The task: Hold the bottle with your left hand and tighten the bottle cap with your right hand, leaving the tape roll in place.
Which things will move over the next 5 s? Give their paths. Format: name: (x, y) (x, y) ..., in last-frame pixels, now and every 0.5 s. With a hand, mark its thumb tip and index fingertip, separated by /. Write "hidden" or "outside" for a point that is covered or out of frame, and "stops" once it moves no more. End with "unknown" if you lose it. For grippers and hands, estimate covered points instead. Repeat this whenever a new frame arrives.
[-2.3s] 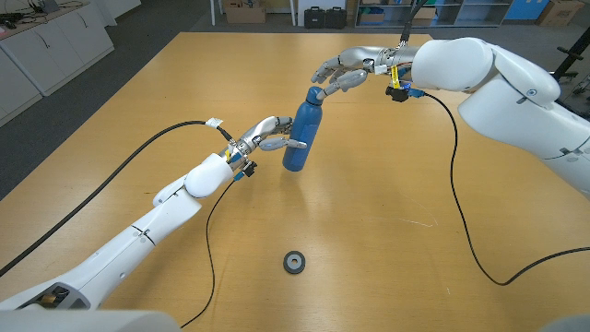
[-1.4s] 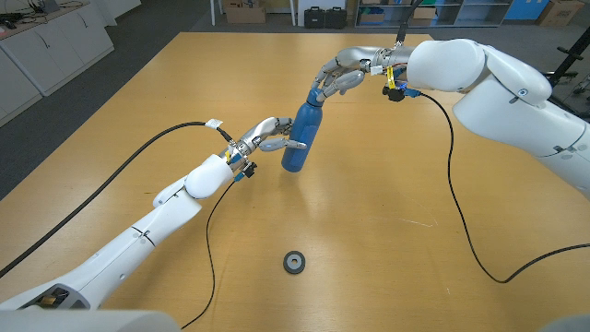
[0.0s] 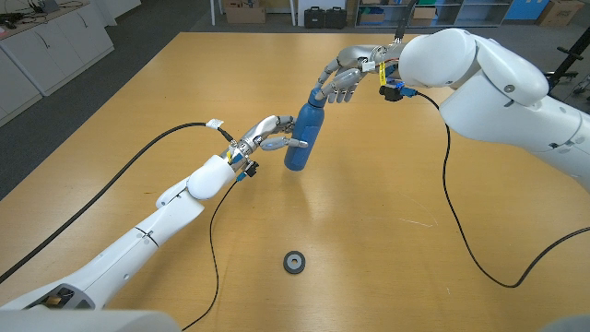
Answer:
right hand: (316, 98)/(315, 89) (315, 98)/(318, 91) (314, 96)/(324, 95) (311, 89)/(329, 96) (311, 80)/(331, 82) (317, 80)/(332, 74) (319, 89)/(326, 75) (316, 95)/(319, 74) (314, 99)/(315, 80) (315, 100)/(317, 85) (315, 102)/(321, 86)

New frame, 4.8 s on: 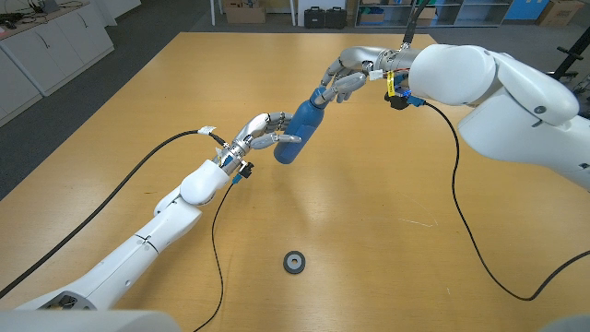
blue bottle: (300, 126) (300, 126) (299, 124) (296, 122) (290, 120) (287, 120) (288, 122) (287, 123) (282, 115) (279, 112) (283, 116)
left hand: (301, 139)/(301, 119) (301, 138)/(301, 118) (299, 136)/(298, 116) (296, 134)/(293, 112) (294, 132)/(288, 109) (292, 133)/(286, 107) (293, 135)/(285, 109) (294, 137)/(284, 110) (289, 129)/(280, 104) (285, 124)/(276, 102) (285, 125)/(280, 107)
right hand: (315, 102)/(321, 87) (314, 100)/(321, 85) (314, 99)/(322, 84) (314, 98)/(322, 84) (315, 98)/(323, 84) (317, 98)/(325, 86) (320, 98)/(328, 90) (320, 96)/(327, 94) (324, 80)/(329, 91) (327, 77)/(339, 87) (329, 78)/(340, 70)

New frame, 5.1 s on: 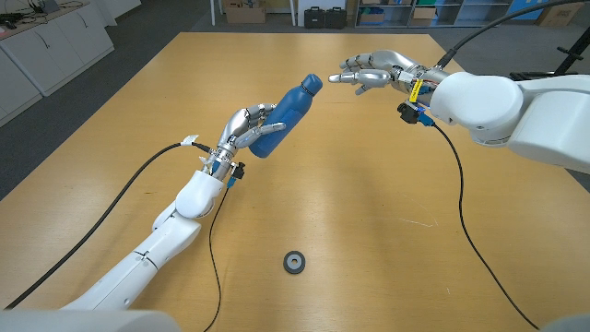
right hand: (329, 78)/(339, 65) (324, 81)/(329, 64) (318, 83)/(321, 69) (313, 85)/(314, 74) (313, 88)/(315, 77) (313, 89)/(316, 79) (313, 89)/(318, 79) (315, 93)/(319, 81) (317, 94)/(323, 82) (317, 95)/(327, 84) (315, 103)/(327, 96)

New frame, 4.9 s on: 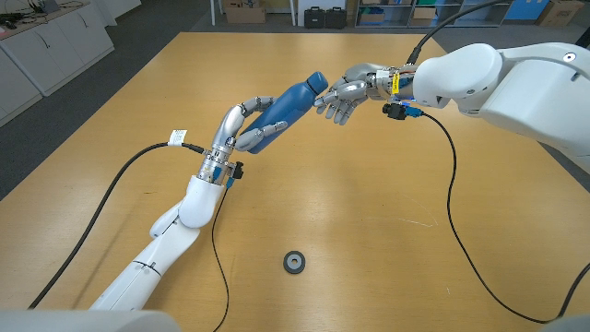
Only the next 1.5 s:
right hand: (314, 103)/(326, 93) (316, 100)/(332, 106) (330, 88)/(339, 89) (340, 79)/(344, 76)

